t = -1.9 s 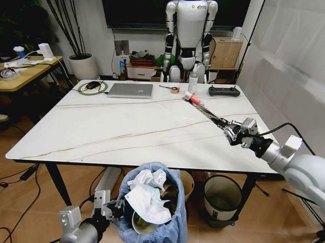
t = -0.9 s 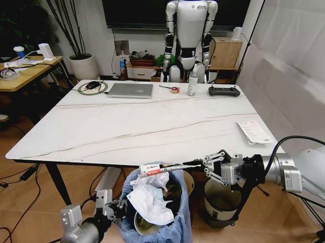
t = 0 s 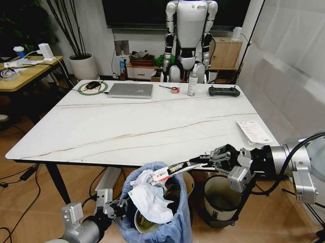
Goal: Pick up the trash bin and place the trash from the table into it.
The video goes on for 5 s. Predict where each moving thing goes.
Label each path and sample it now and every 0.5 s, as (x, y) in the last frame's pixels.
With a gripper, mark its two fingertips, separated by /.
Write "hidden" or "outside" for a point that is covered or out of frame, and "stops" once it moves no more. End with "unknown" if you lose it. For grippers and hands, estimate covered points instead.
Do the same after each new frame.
trash bin with blue liner: (155, 206) (155, 205) (155, 205) (156, 205) (157, 205) (158, 207) (157, 209) (153, 213) (151, 213) stops
long red and black pen package: (179, 169) (169, 162) (159, 154) (150, 152) (147, 173) (147, 181) (147, 186) (147, 189) (148, 190) (148, 192) (148, 200)
robot's left gripper: (131, 195)/(131, 195) (131, 195)/(131, 195) (132, 195)/(132, 195) (132, 193)/(132, 193) (133, 195)/(133, 195) (134, 196)/(134, 196) (134, 200)/(134, 200) (132, 202)/(132, 202) (132, 202)/(132, 202) (128, 202)/(128, 202) (128, 202)/(128, 202)
robot's right gripper: (194, 163)/(195, 163) (195, 161)/(195, 162) (181, 160)/(181, 160) (168, 164)/(168, 164) (163, 182)/(163, 182) (162, 191)/(162, 191) (163, 193)/(163, 193) (160, 194)/(160, 194) (162, 191)/(162, 191) (162, 189)/(160, 198) (164, 184)/(161, 195)

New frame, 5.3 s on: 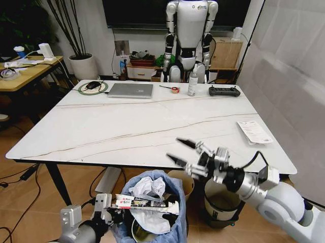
clear plastic blister pack with card: (254, 133) (254, 133) (254, 133) (254, 133) (254, 133) (254, 132) (255, 131) (255, 130) (230, 127) (205, 125) (176, 144)
robot's right gripper: (187, 132)/(177, 144) (249, 114)/(229, 123) (252, 124)/(238, 140) (261, 125)/(246, 140) (265, 127)/(250, 141) (265, 129)/(253, 140) (261, 133)/(257, 137) (258, 137)/(257, 138) (244, 126)/(244, 126) (221, 126)/(221, 126) (192, 140)/(192, 140)

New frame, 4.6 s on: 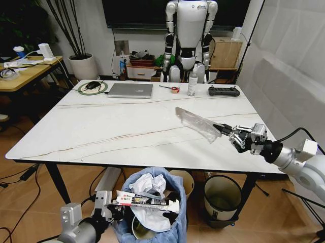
clear plastic blister pack with card: (200, 124) (171, 148) (152, 170) (148, 187) (145, 200) (147, 201) (148, 205) (148, 208) (149, 208) (150, 207) (150, 204)
robot's right gripper: (213, 127)/(213, 127) (190, 143)/(190, 143) (177, 170)/(177, 170) (171, 193)/(171, 193) (169, 198)/(169, 198) (171, 198)/(171, 199) (172, 198)/(171, 202) (175, 190)/(170, 208) (181, 184)/(174, 209) (183, 182)/(177, 207) (186, 178)/(180, 203)

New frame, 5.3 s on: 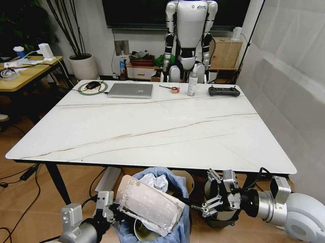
trash bin with blue liner: (153, 210) (153, 209) (153, 206) (152, 205) (151, 205) (148, 205) (150, 206) (153, 209) (150, 209) (149, 207) (147, 205)
robot's left gripper: (131, 198)/(131, 198) (132, 196)/(132, 196) (131, 193)/(131, 193) (130, 190)/(130, 190) (129, 192)/(130, 192) (125, 190)/(125, 190) (128, 193)/(128, 193) (130, 197)/(130, 197) (128, 196)/(128, 196) (126, 195)/(126, 195) (125, 193)/(125, 193)
robot's right gripper: (188, 173)/(183, 198) (221, 119)/(207, 129) (294, 112)/(272, 115) (317, 152)/(288, 155) (323, 159)/(294, 161) stops

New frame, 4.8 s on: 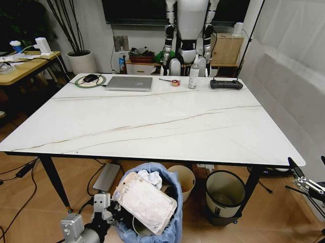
trash bin with blue liner: (148, 206) (147, 205) (146, 205) (145, 205) (145, 205) (145, 205) (142, 205) (138, 206) (133, 207) (130, 208) (128, 209)
clear plastic blister pack with card: (145, 202) (143, 202) (142, 201) (142, 201) (141, 201) (141, 201) (138, 201) (134, 200) (129, 199) (125, 200) (123, 200)
robot's left gripper: (125, 193)/(125, 193) (124, 194)/(124, 194) (123, 194)/(123, 194) (123, 194)/(123, 194) (122, 194)/(123, 194) (122, 195)/(122, 195) (120, 195)/(120, 195) (116, 196)/(116, 196) (111, 198)/(111, 198) (108, 200)/(108, 200) (107, 202)/(107, 202)

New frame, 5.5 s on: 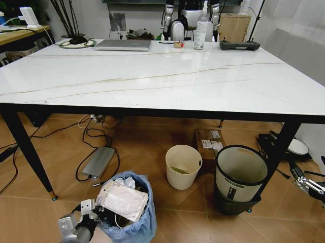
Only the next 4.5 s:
trash bin with blue liner: (126, 209) (125, 209) (124, 209) (122, 209) (121, 209) stops
robot's left gripper: (105, 201)/(106, 201) (105, 201)/(105, 201) (104, 202)/(104, 202) (101, 202)/(101, 202) (101, 202)/(101, 202) (101, 202)/(101, 202) (100, 202)/(103, 201) (96, 204)/(109, 199) (93, 209)/(111, 203) (90, 210)/(109, 204)

